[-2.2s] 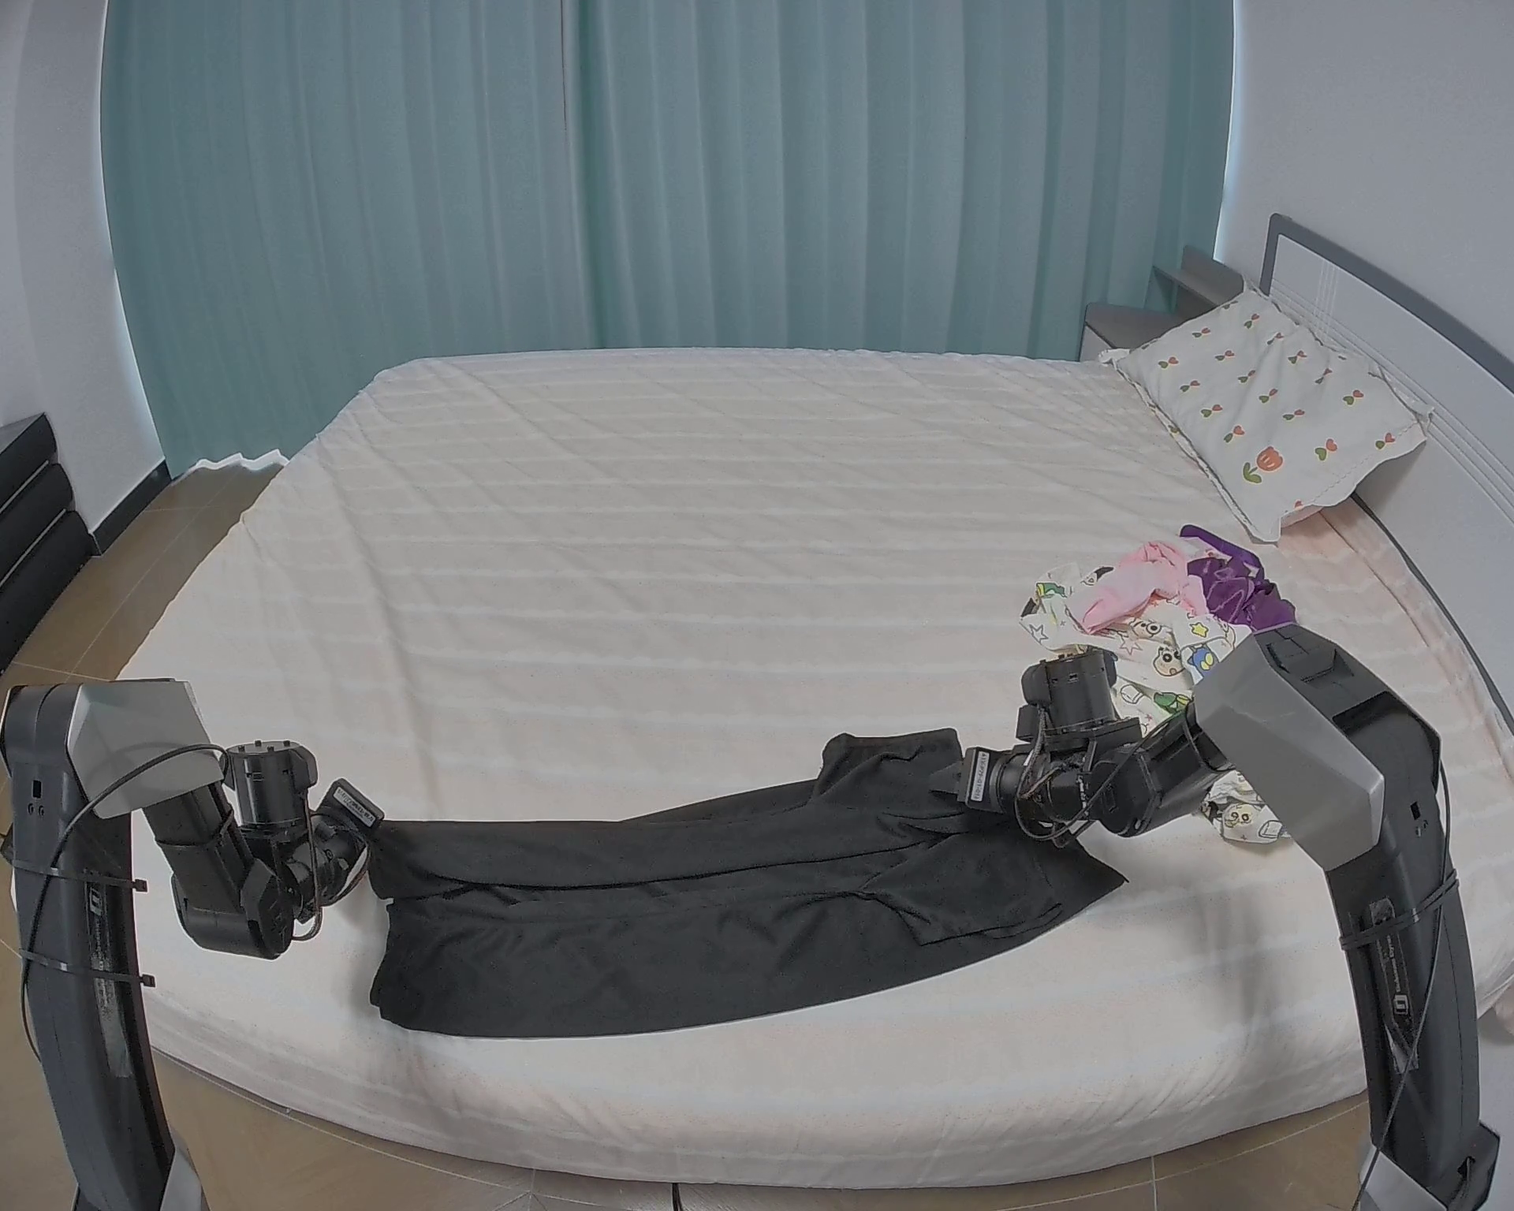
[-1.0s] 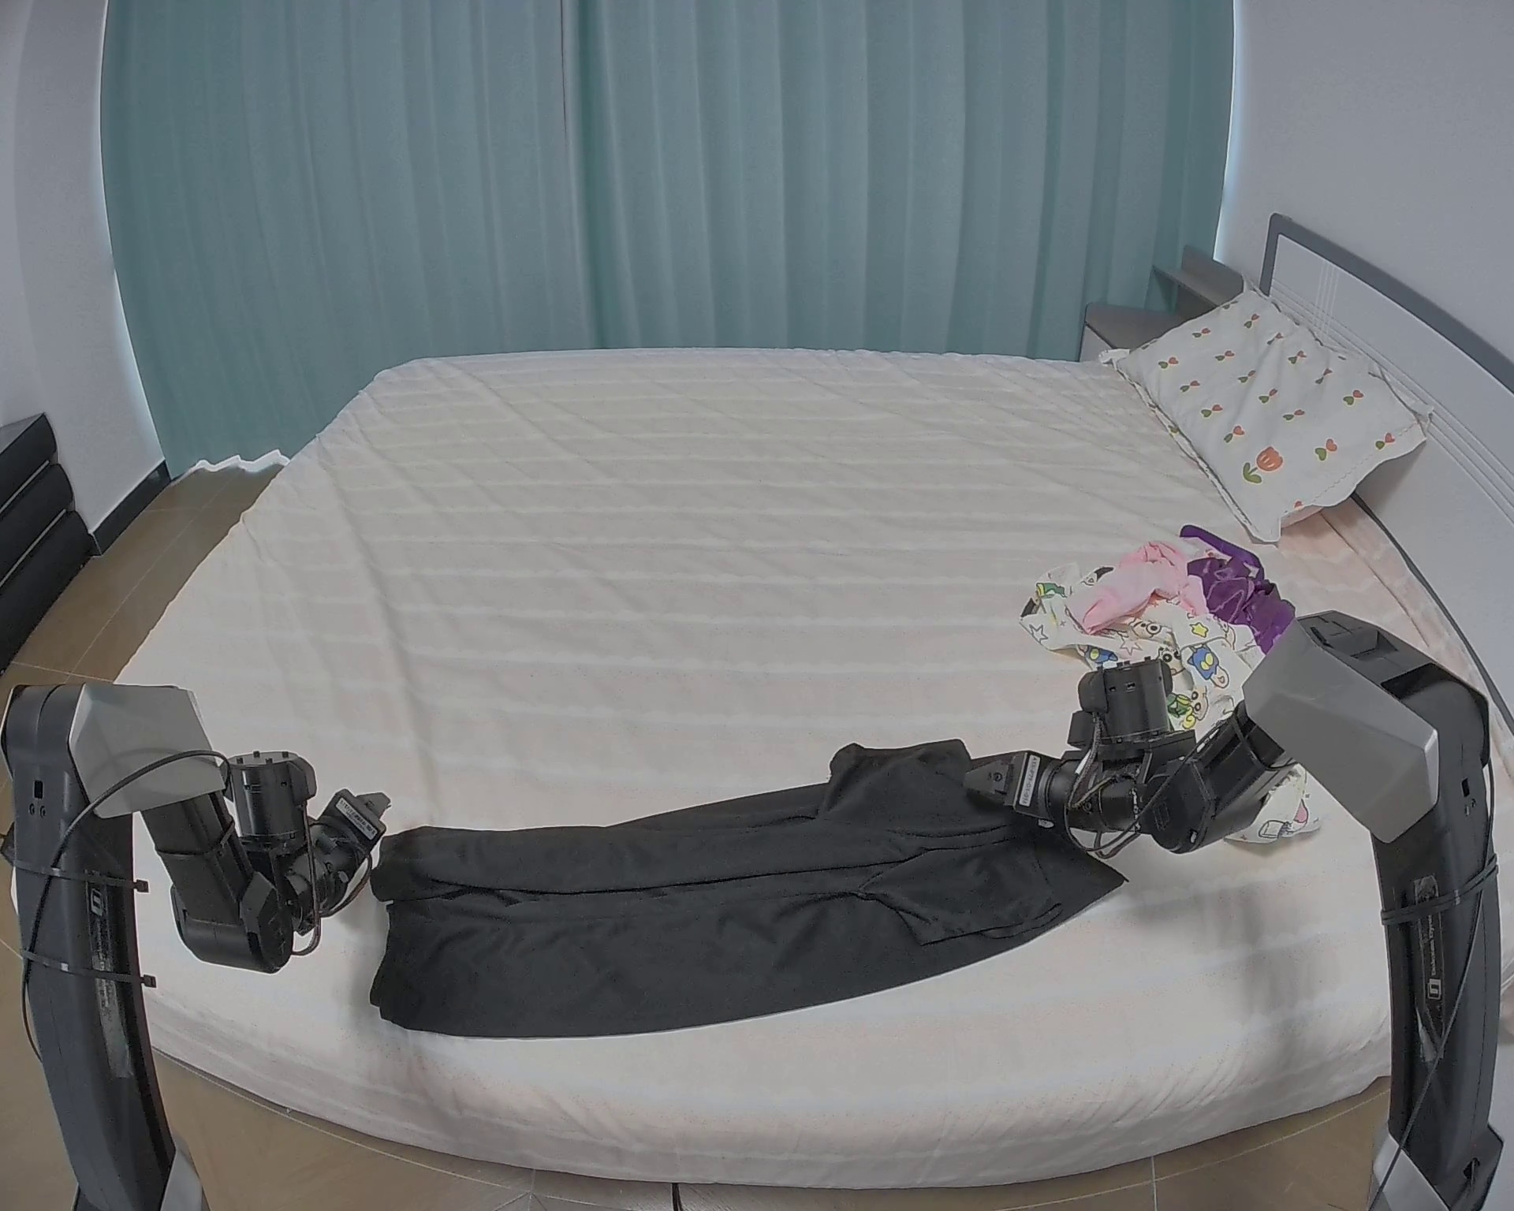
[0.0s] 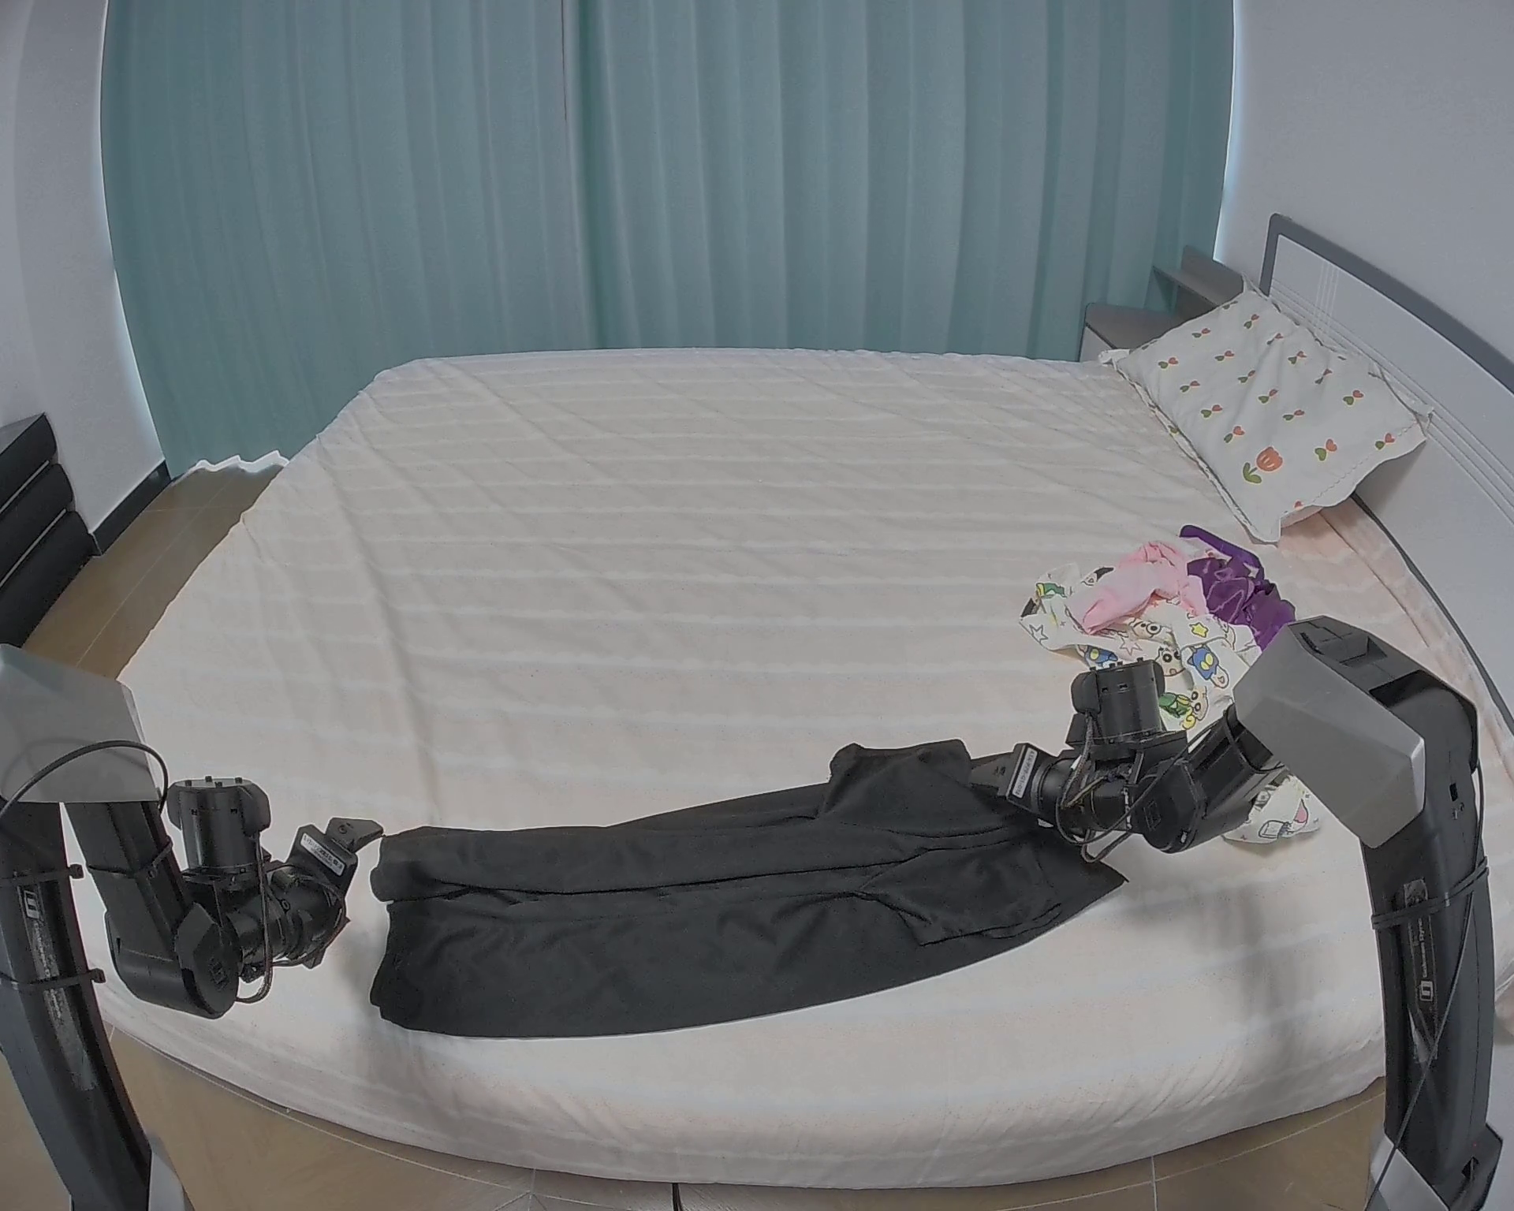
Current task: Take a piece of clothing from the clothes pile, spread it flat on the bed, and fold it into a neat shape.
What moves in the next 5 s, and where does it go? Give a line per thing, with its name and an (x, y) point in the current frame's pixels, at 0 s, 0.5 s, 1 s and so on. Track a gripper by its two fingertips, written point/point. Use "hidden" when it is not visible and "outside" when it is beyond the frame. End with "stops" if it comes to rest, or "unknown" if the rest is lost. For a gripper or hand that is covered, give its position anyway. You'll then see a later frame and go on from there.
robot's right gripper: (980, 774)/(1033, 800) (1025, 781)/(1028, 783) (996, 741)/(1063, 794) (957, 793)/(1034, 850) (940, 766)/(1014, 821) (993, 817)/(997, 820) (987, 824)/(1028, 845) (950, 713)/(1027, 767) (936, 727)/(1008, 778) (973, 766)/(977, 769) (968, 748)/(999, 770)

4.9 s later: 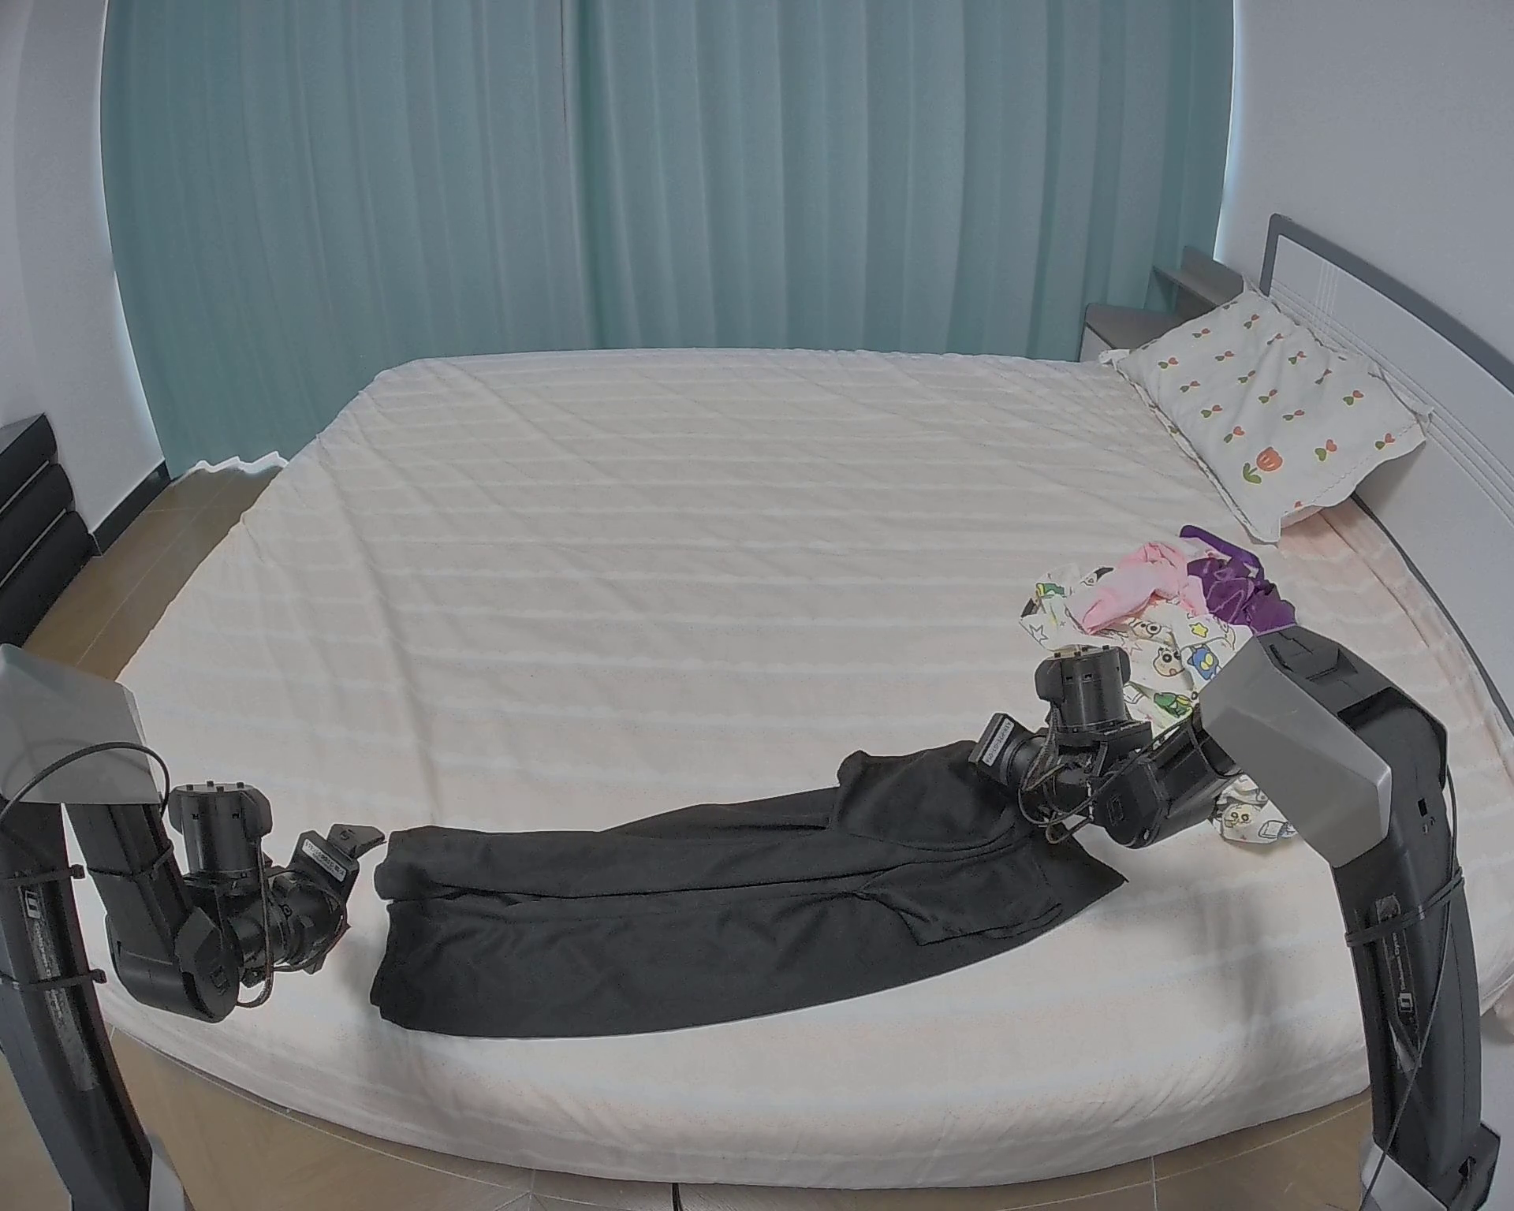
black garment: (745, 904) (745, 904) (743, 926) (741, 949) stops
robot's left gripper: (343, 921)/(378, 837) (343, 920)/(378, 836) (337, 881)/(371, 795) (347, 882)/(380, 796) (358, 863)/(419, 806) (370, 888)/(435, 841) (377, 872)/(382, 869) (369, 853)/(374, 848) (348, 886)/(410, 832) (356, 932)/(429, 899) (364, 940)/(438, 909)
robot's right gripper: (979, 754)/(988, 761) (990, 733)/(1056, 788) (1054, 765)/(1102, 842) (1061, 787)/(1102, 866) (1055, 803)/(1098, 880) (1050, 810)/(1093, 886) stops

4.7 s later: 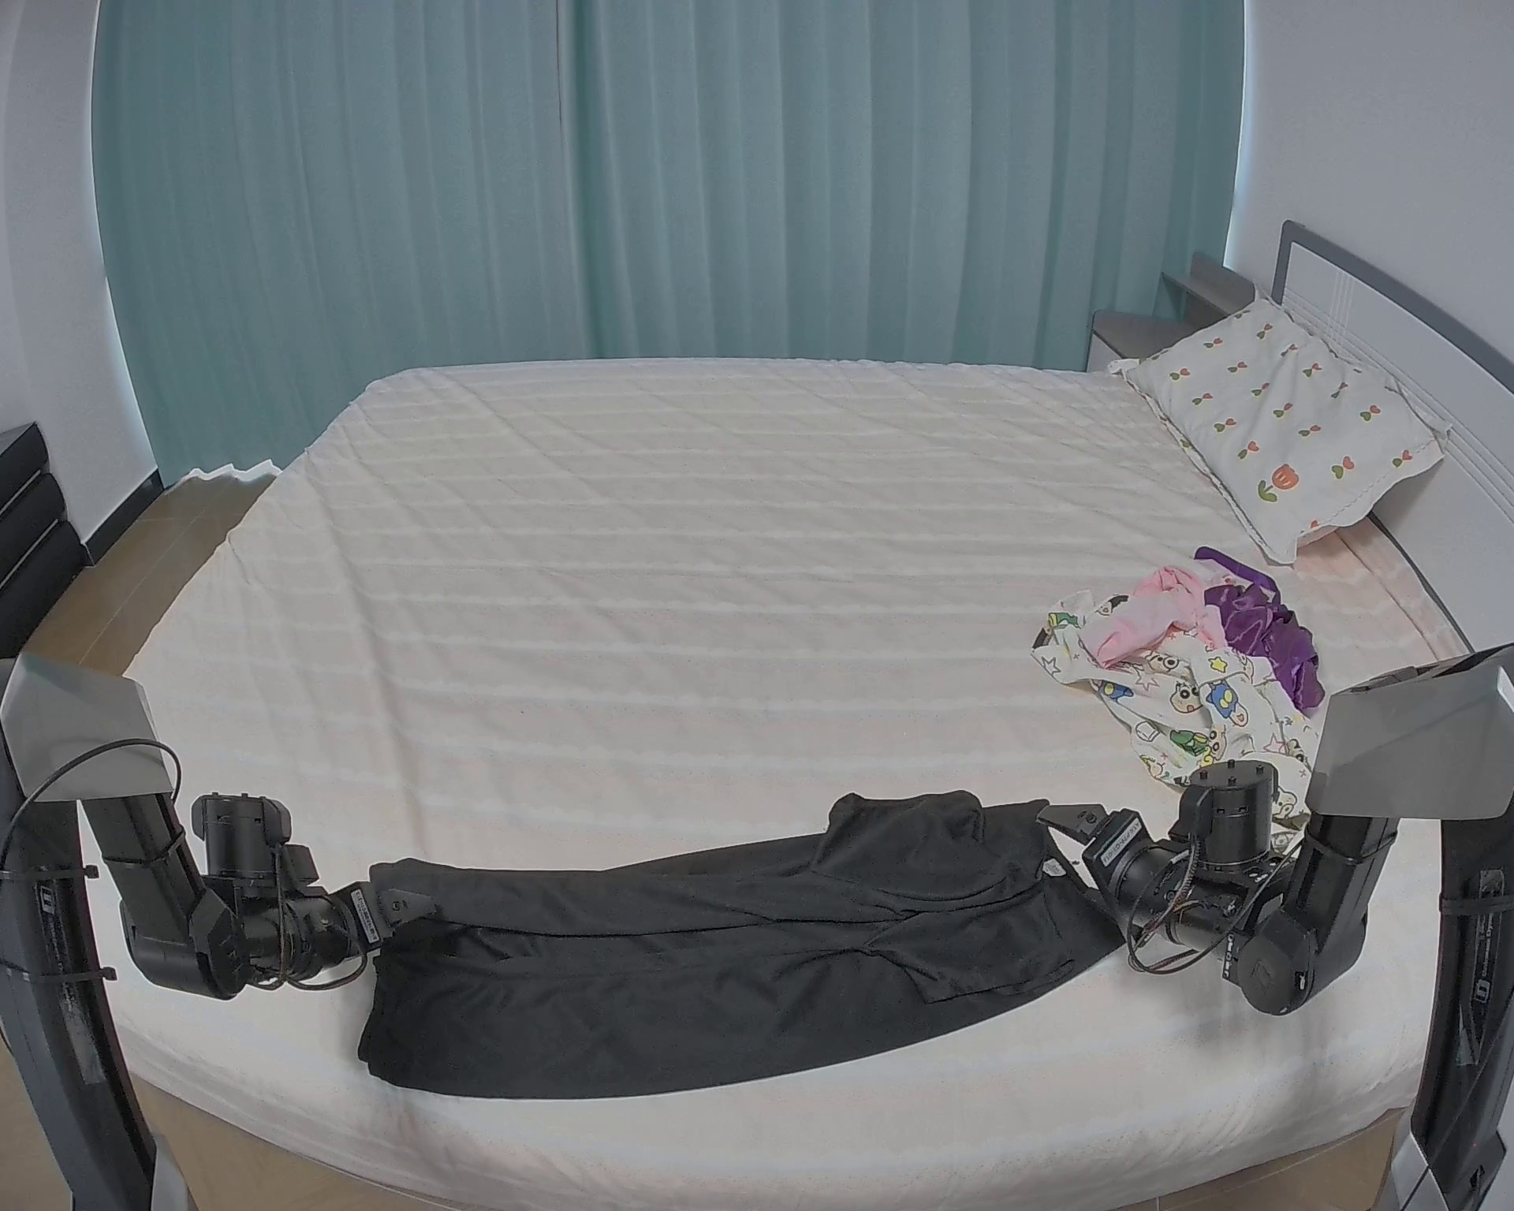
black garment: (731, 953) (731, 953) (731, 953) (726, 953) (705, 948) stops
robot's left gripper: (355, 937)/(428, 905) (378, 946)/(454, 918) (400, 946)/(436, 936) (393, 940)/(399, 938) (351, 921)/(355, 918) (340, 924)/(344, 922) (345, 932)/(349, 929) (357, 918)/(361, 916) (365, 908)/(370, 905) (353, 946)/(430, 913) (364, 941)/(430, 915)
robot's right gripper: (1047, 813)/(1090, 889) (1048, 805)/(1090, 881) (1049, 809)/(1091, 884) (1047, 810)/(1089, 886) (1047, 810)/(1089, 886) (1048, 810)/(1090, 886) (1060, 826)/(1107, 894) (1076, 879)/(1146, 921) stops

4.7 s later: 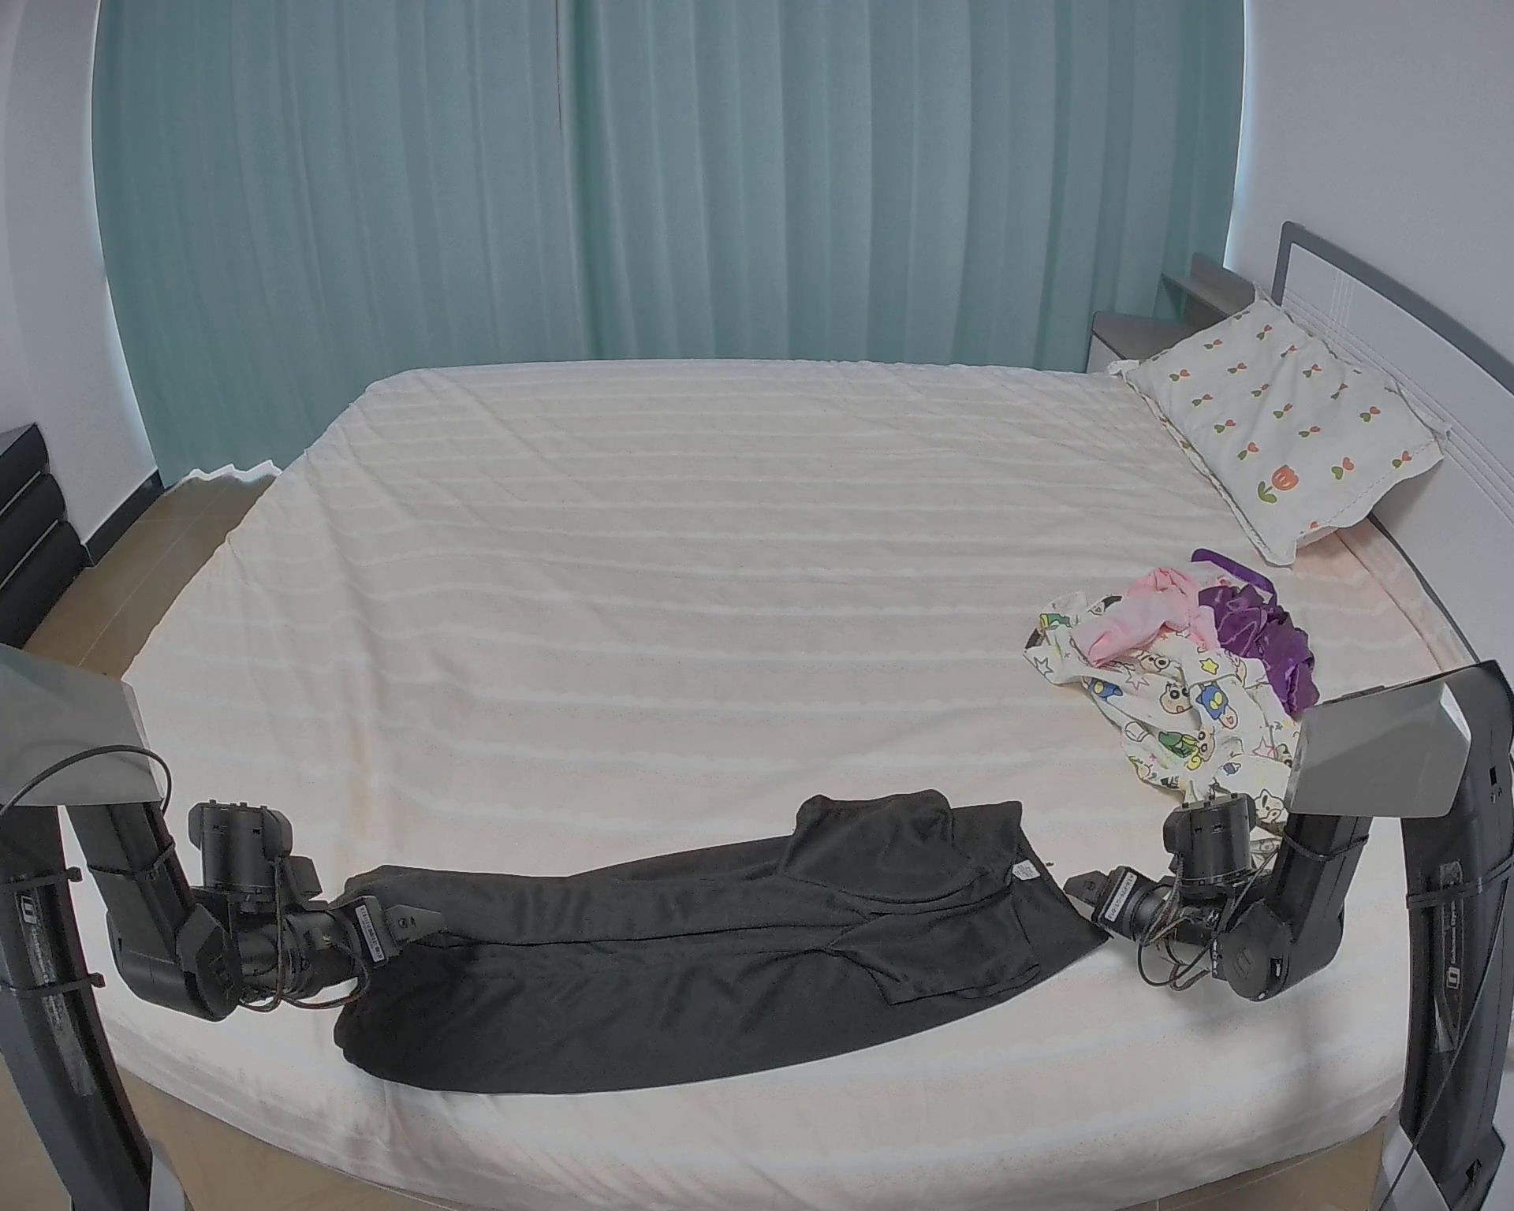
black garment: (710, 953) (696, 952) (682, 951) (688, 951) (699, 949) (696, 944) (647, 938) (607, 935) (616, 939) stops
robot's left gripper: (361, 952)/(438, 922) (383, 933)/(394, 928) (325, 913)/(330, 911) (359, 905)/(364, 902) (428, 894)/(433, 891) (509, 873)/(514, 871) (598, 832)/(604, 829) (660, 837)/(666, 835) (697, 835)/(730, 817) (702, 824)/(791, 751) (665, 842)/(749, 763)

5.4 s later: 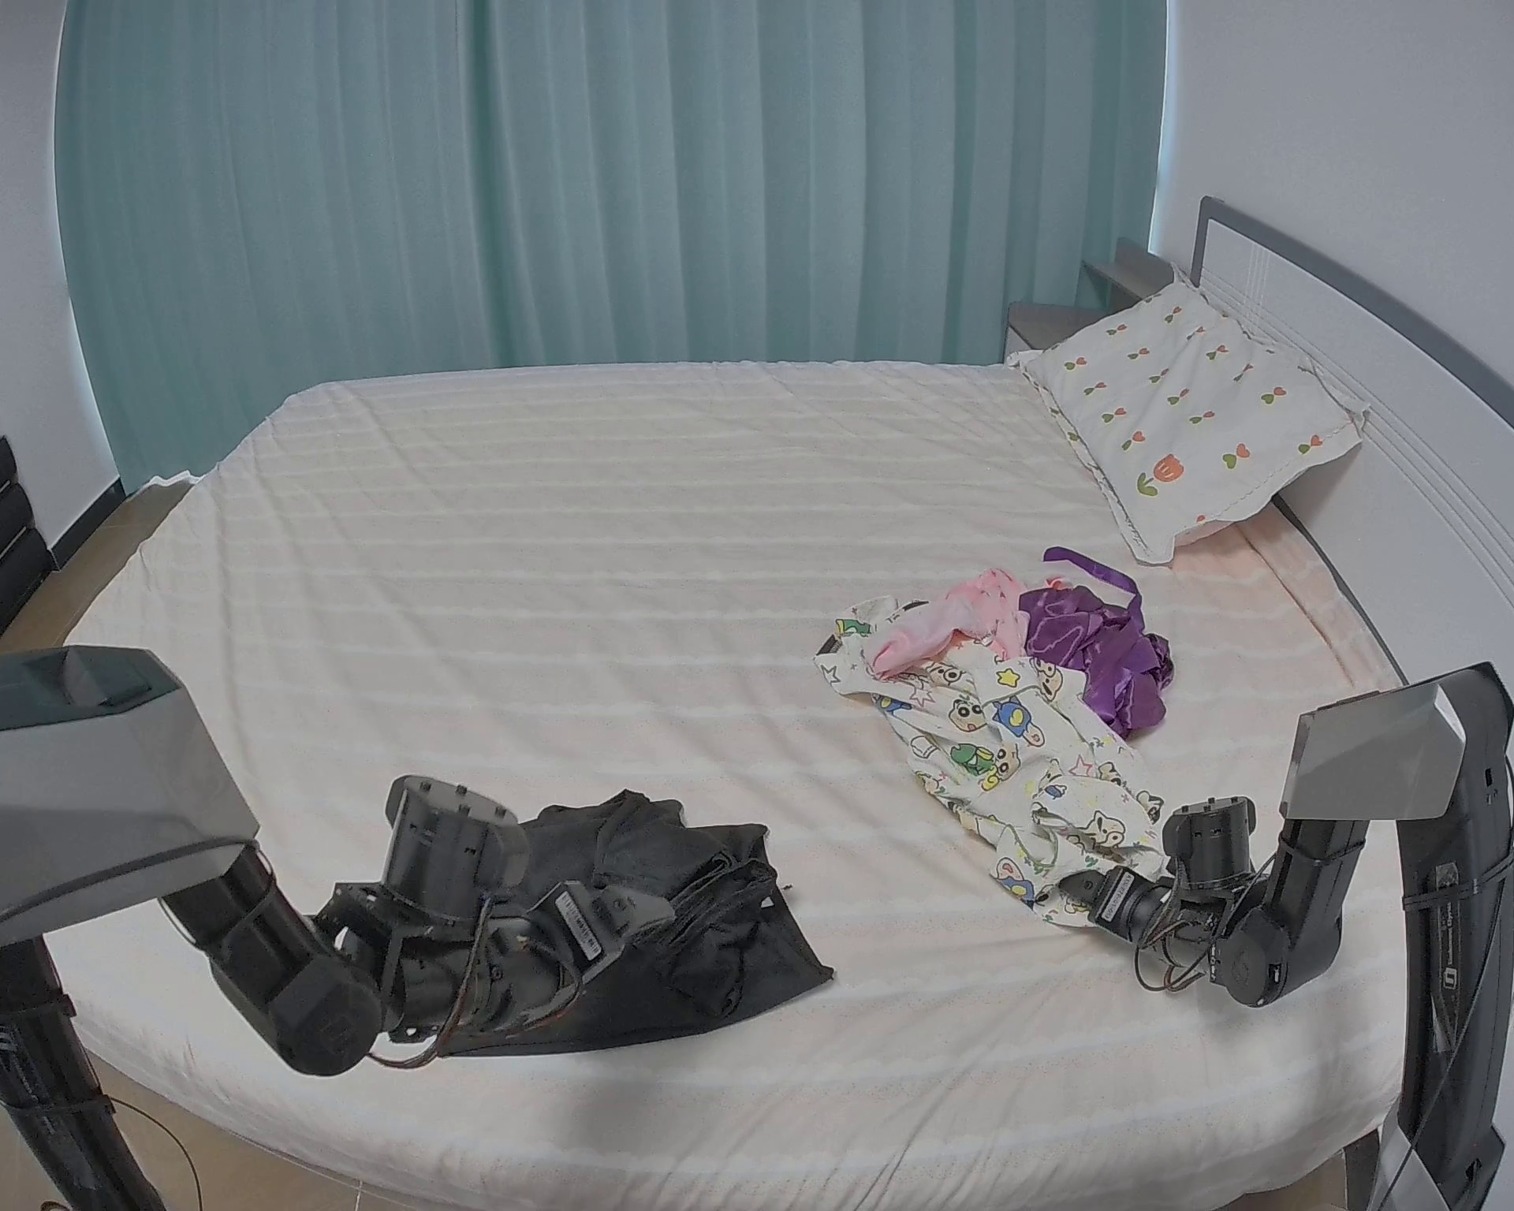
black garment: (620, 930) (626, 878) (643, 864) (704, 870) (798, 874) (824, 883) stops
robot's left gripper: (579, 980)/(666, 909) (539, 1015)/(610, 929) (501, 994)/(558, 899) (462, 972)/(506, 871) (453, 966)/(495, 865) (460, 965)/(500, 865) (460, 970)/(502, 873) stops
robot's right gripper: (1075, 888)/(1145, 929) (1075, 889)/(1145, 930) (1079, 868)/(1149, 910) (1029, 845)/(1111, 879) (913, 853)/(1011, 863) (868, 846)/(973, 842) (962, 852)/(968, 852) (1007, 873)/(1012, 873) (1011, 815)/(1095, 824) (882, 779)/(972, 802) (802, 809)/(893, 837)

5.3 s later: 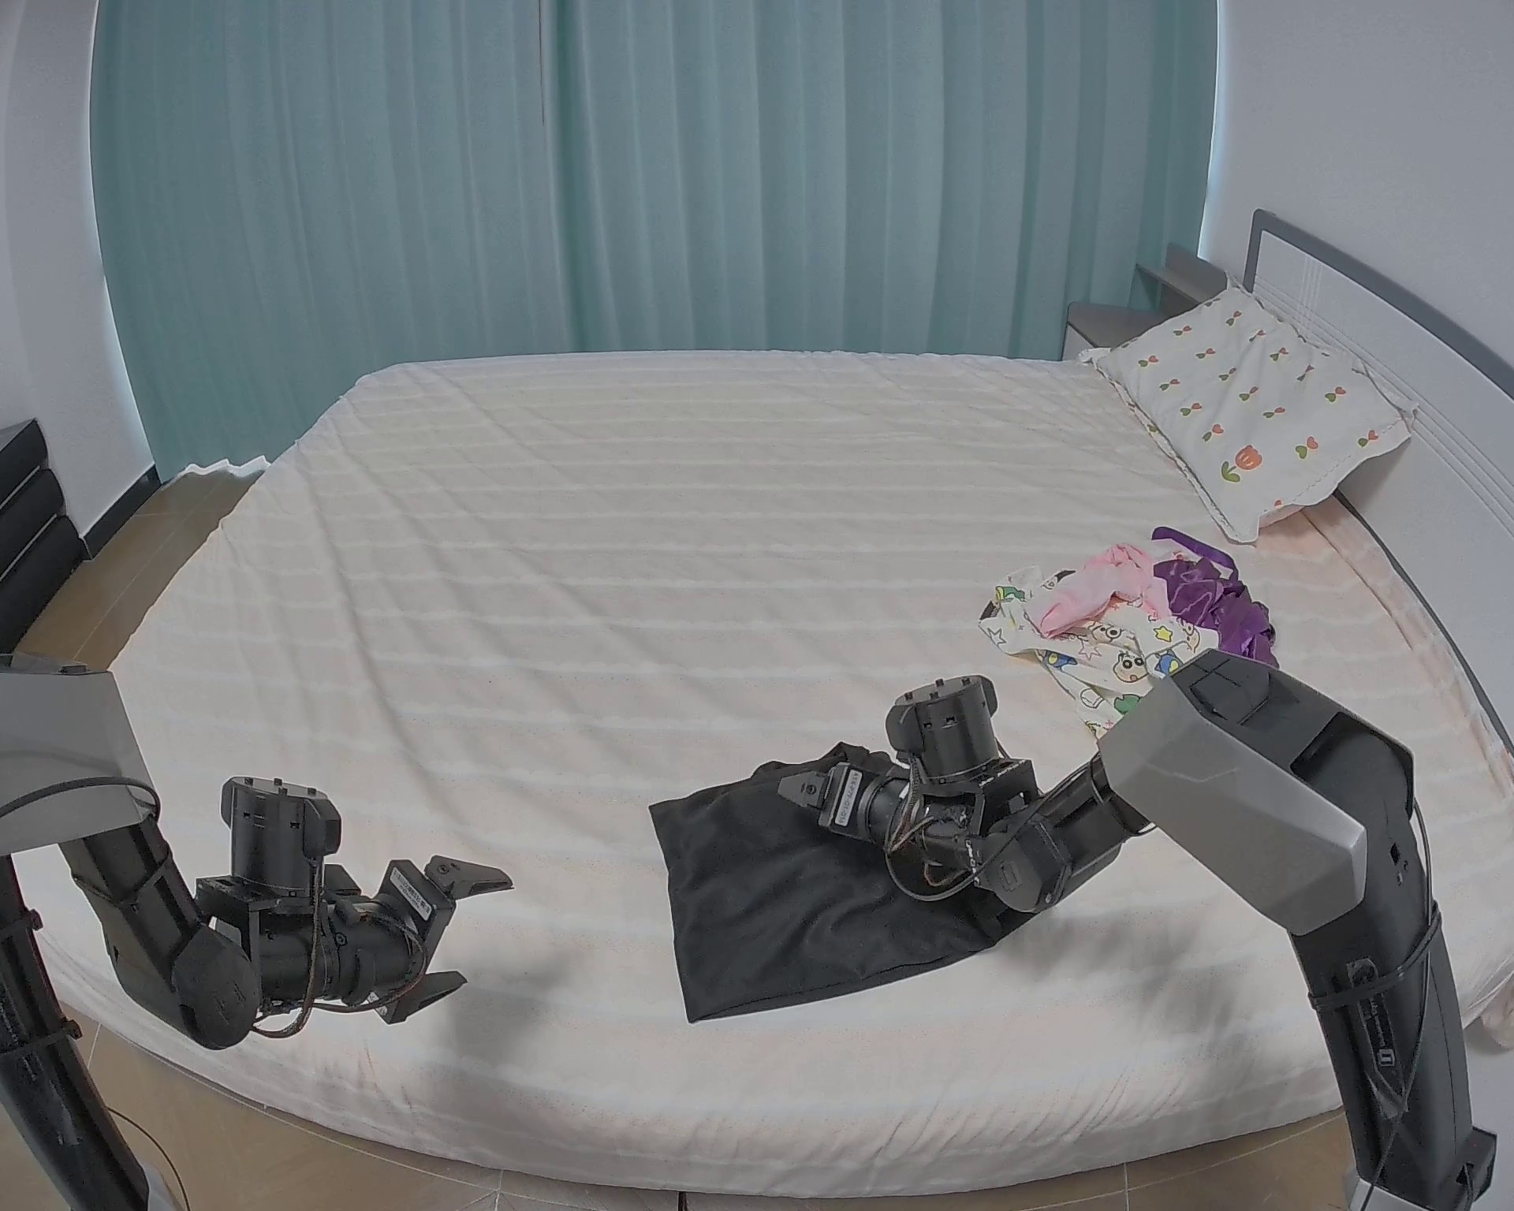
black garment: (835, 885) (839, 875) (840, 871) (840, 870) (850, 872) (861, 873) (862, 883) (864, 893) stops
robot's right gripper: (793, 782)/(882, 811) (875, 677)/(952, 714) (923, 730)/(1004, 762) (990, 876)/(1080, 876) (1085, 890)/(1171, 886) (1029, 780)/(1113, 798) (943, 727)/(1023, 754) (924, 728)/(1003, 753) (943, 748)/(967, 755) (974, 729)/(978, 730) (961, 712)/(1034, 748)

